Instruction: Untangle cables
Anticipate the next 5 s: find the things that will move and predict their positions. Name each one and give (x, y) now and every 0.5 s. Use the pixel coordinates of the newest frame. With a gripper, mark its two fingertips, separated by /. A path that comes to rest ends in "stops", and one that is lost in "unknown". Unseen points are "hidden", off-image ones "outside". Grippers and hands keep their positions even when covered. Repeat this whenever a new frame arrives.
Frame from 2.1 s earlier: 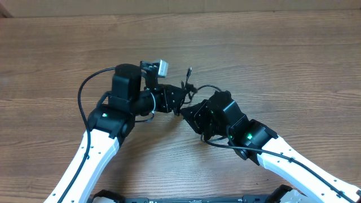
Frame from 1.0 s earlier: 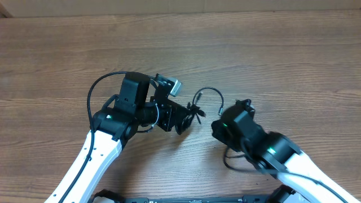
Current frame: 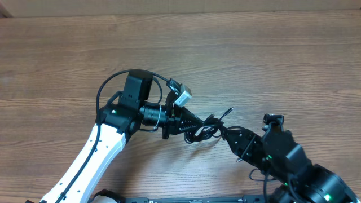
black coiled cable bundle: (209, 129) (206, 125) (203, 121) (197, 118) (190, 119) (188, 121) (186, 122) (185, 124) (184, 123) (183, 121) (183, 128)
robot's left gripper: (202, 124)/(202, 125) (198, 118)/(198, 118) (198, 115)/(198, 116) (189, 110)/(189, 110) (184, 109)/(184, 109) (180, 111)/(180, 111) (178, 108)/(178, 108) stops
robot's right gripper: (227, 134)/(234, 138) (217, 120)/(223, 137) (219, 121)/(221, 135) (230, 129)/(232, 135) (222, 134)/(234, 132) (202, 130)/(214, 119) (194, 146)/(214, 122) (195, 129)/(212, 112) (194, 134)/(212, 112) (203, 115)/(203, 115) (196, 127)/(196, 127)

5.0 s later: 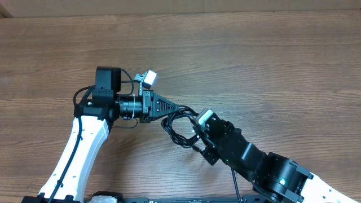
black coiled cable bundle: (183, 128) (178, 122) (186, 116) (183, 114) (182, 114) (182, 113) (181, 114) (180, 114) (179, 115) (179, 115) (177, 117)
robot's left gripper: (178, 108)/(179, 108) (180, 107)/(180, 107) (182, 110)/(182, 110) (182, 108)/(182, 108) (176, 102)/(176, 102) (176, 99)/(176, 99) (179, 102)/(179, 102) (180, 104)/(180, 104) (179, 105)/(179, 105) (179, 104)/(179, 103) (176, 98)/(176, 98)
robot's right gripper: (196, 127)/(196, 127) (173, 131)/(173, 131) (177, 112)/(188, 105) (175, 121)/(199, 109) (196, 138)/(220, 124) (187, 133)/(204, 127) (191, 130)/(215, 113) (188, 122)/(208, 100) (193, 113)/(203, 101) (194, 107)/(194, 107) (185, 124)/(185, 124)

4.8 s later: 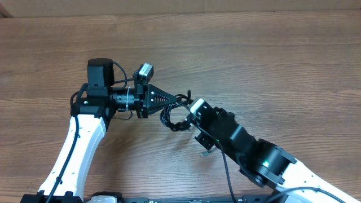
black coiled cable bundle: (178, 114) (174, 121) (163, 113) (162, 112) (173, 107) (184, 103) (191, 106) (199, 109) (197, 108) (180, 101) (183, 109)
robot's left gripper: (176, 100)/(176, 99) (178, 99)/(178, 99) (182, 101)/(182, 101) (181, 99)/(181, 99) (181, 95)/(181, 95) (200, 114)/(210, 114) (196, 115)/(219, 116) (189, 122)/(203, 115) (184, 113)/(184, 113) (166, 108)/(166, 108) (169, 114)/(170, 114)
robot's right gripper: (194, 115)/(194, 115) (176, 125)/(176, 125) (158, 117)/(161, 112) (156, 121)/(178, 100) (185, 141)/(209, 123) (191, 137)/(216, 119) (192, 136)/(217, 119) (193, 137)/(218, 120) (191, 145)/(214, 129) (178, 135)/(198, 128) (189, 111)/(205, 110)

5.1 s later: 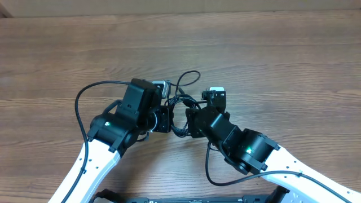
black coiled cable bundle: (183, 111) (186, 111) (188, 111) (193, 114) (189, 112) (170, 113) (172, 120) (167, 114) (172, 108) (177, 111) (180, 117)
robot's left gripper: (171, 115)/(171, 115) (165, 114)/(165, 114) (177, 111)/(178, 111) (180, 115)/(180, 115) (178, 109)/(179, 109) (153, 112)/(153, 112) (161, 118)/(161, 118) (147, 113)/(147, 113) (154, 103)/(154, 103) (161, 110)/(161, 110) (166, 113)/(167, 113)
robot's right gripper: (189, 112)/(204, 111) (184, 118)/(184, 118) (183, 131)/(183, 131) (197, 119)/(197, 119) (225, 118)/(229, 119) (200, 113)/(214, 111) (176, 116)/(186, 106) (189, 116)/(189, 116) (185, 126)/(204, 116) (191, 118)/(208, 111) (189, 124)/(198, 117)

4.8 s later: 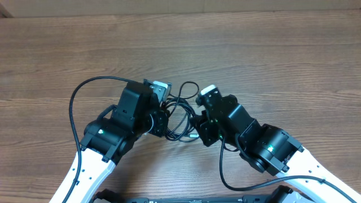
black coiled cable bundle: (180, 116) (180, 119) (180, 122) (181, 123) (177, 118) (164, 109) (168, 108) (178, 117) (182, 123) (185, 131) (186, 134)
robot's left gripper: (165, 112)/(165, 112) (166, 115)/(167, 115) (166, 117)/(166, 117) (166, 120)/(166, 120) (171, 119)/(171, 119) (151, 114)/(152, 114) (156, 108)/(157, 108) (169, 114)/(169, 114) (173, 123)/(174, 123) (180, 128)/(180, 128) (177, 117)/(177, 117)
robot's right gripper: (192, 120)/(202, 114) (185, 128)/(192, 122) (184, 129)/(189, 126) (191, 126)/(197, 123) (191, 126)/(191, 126) (200, 129)/(200, 129) (196, 123)/(198, 122) (188, 120)/(192, 117) (192, 115)/(198, 111) (187, 122)/(193, 117) (190, 131)/(190, 131)

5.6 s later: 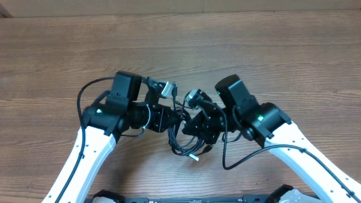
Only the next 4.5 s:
black coiled cable bundle: (186, 131) (182, 126) (179, 122) (176, 118) (172, 116) (174, 114) (167, 111) (161, 108) (157, 106) (161, 111)
robot's left gripper: (179, 119)/(179, 119) (183, 120)/(183, 120) (190, 142)/(191, 142) (163, 120)/(163, 120) (161, 119)/(161, 119) (161, 118)/(161, 118) (152, 115)/(152, 115) (159, 119)/(159, 119) (142, 112)/(142, 111) (149, 114)/(149, 114)
robot's right gripper: (184, 130)/(184, 130) (182, 110)/(183, 108) (207, 81)/(218, 79) (207, 98)/(223, 95) (178, 108)/(198, 98) (205, 98)/(232, 96) (182, 98)/(210, 91) (187, 98)/(215, 92) (201, 114)/(229, 113) (201, 110)/(229, 115)

